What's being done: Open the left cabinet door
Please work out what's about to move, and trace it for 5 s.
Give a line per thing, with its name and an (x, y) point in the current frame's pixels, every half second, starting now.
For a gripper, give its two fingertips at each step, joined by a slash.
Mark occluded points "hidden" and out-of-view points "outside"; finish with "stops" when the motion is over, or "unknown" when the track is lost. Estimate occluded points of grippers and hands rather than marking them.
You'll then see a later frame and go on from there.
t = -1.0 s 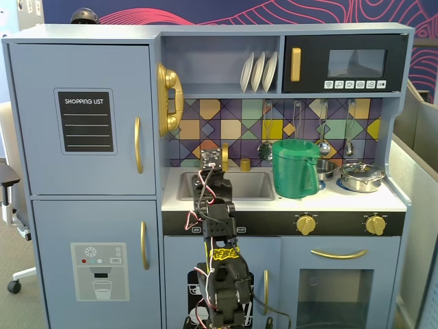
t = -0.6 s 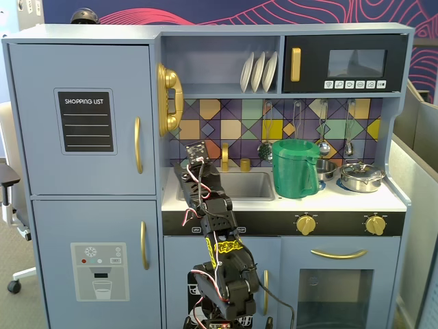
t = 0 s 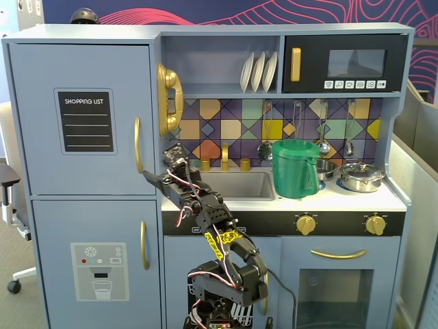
blue door with shopping list and gold handle: (86, 119) (86, 119) (86, 119) (86, 119) (84, 121) (82, 123) (80, 125) stops
gripper: (162, 164)/(152, 169) (155, 155)/(145, 160) (145, 151)/(136, 157) (135, 154)/(125, 160) (126, 154)/(117, 160) (121, 156)/(113, 162) (103, 167)/(95, 175) (97, 168)/(90, 176) (130, 164)/(123, 171) (158, 157)/(150, 162) (175, 165)/(167, 168)

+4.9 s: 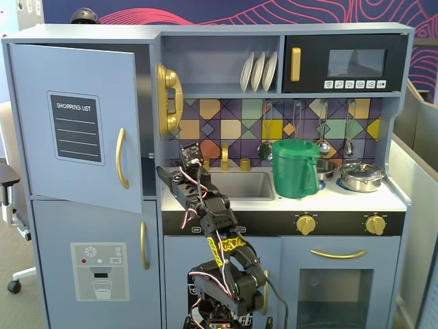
blue door with shopping list and gold handle: (79, 125) (79, 125) (75, 127) (65, 132) (57, 134) stops
gripper: (176, 162)/(167, 165) (162, 167)/(155, 170) (140, 166)/(133, 171) (113, 167)/(108, 173) (95, 176)/(89, 183) (151, 163)/(145, 167) (194, 174)/(187, 176) (224, 225)/(216, 225) (226, 256)/(220, 254) (229, 280)/(222, 278) (230, 289)/(223, 288)

